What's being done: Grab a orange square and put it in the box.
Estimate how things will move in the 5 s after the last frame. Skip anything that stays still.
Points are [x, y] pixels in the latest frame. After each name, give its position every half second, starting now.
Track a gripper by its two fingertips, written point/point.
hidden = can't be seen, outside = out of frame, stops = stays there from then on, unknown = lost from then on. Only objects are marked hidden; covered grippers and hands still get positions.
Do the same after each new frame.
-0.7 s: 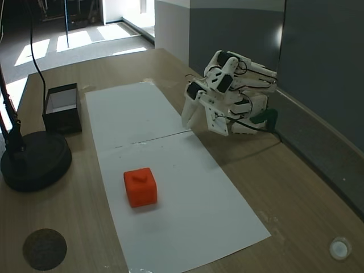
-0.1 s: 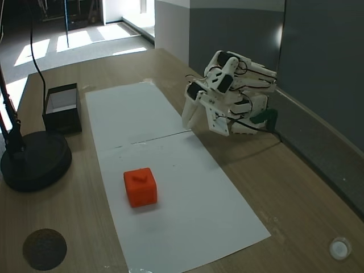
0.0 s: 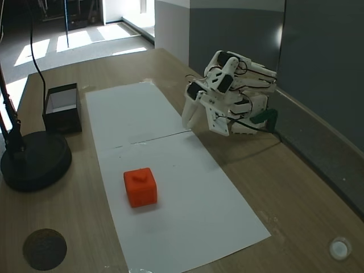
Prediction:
orange cube: [140, 187] [140, 187] [140, 187] [140, 187] [140, 187] [140, 187] [140, 187] [129, 169] [82, 71] [69, 54] [62, 77]
white robot gripper: [184, 126]/[187, 129] [184, 126]/[187, 129] [184, 126]/[187, 129] [175, 112]/[182, 120] [150, 99]/[170, 111] [136, 136]/[165, 133] [128, 187]/[156, 173] [114, 176]/[140, 164] [72, 65]/[90, 66] [62, 44]/[75, 51] [54, 69]/[67, 75]

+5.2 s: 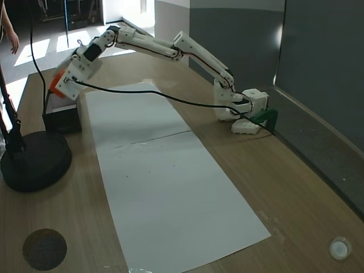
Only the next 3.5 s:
orange cube: [61, 84] [60, 96] [58, 108] [57, 115] stops
white robot gripper: [53, 76]/[66, 82] [83, 47]/[91, 52] [113, 18]/[117, 22] [140, 12]/[141, 16] [164, 43]/[164, 47] [172, 83]/[173, 87] [170, 119]/[173, 122] [181, 123]/[184, 126]

